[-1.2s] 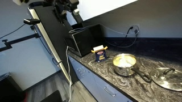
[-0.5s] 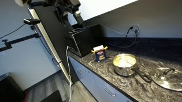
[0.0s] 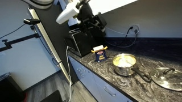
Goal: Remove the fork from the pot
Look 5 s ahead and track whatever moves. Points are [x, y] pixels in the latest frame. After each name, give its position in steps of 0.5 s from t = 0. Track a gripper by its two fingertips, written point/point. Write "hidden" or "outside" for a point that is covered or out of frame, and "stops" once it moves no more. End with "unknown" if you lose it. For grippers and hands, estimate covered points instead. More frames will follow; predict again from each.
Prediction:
silver fork: [123, 60] [123, 60] [123, 60] [123, 60] [123, 60] [123, 60] [123, 60] [123, 61] [123, 60] [124, 57] [120, 53]
gripper: [105, 35]/[92, 38] [118, 46]/[105, 47] [123, 52]/[110, 53] [125, 55]/[112, 56] [130, 60]/[117, 60] [132, 63]/[119, 63] [128, 66]/[120, 66] [126, 68]/[121, 68] [125, 66]/[123, 66] [125, 59]/[123, 60] [120, 53]/[117, 53]

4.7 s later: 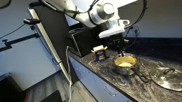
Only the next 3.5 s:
silver fork: [124, 56] [116, 51] [107, 54] [105, 58] [104, 62] [105, 68] stops
gripper: [123, 56]/[121, 56] [116, 51]/[114, 51] [108, 53]/[106, 53] [103, 61]/[101, 61] [104, 66]/[103, 66] [106, 71]/[104, 71] [108, 70]/[101, 70] [107, 60]/[97, 61]

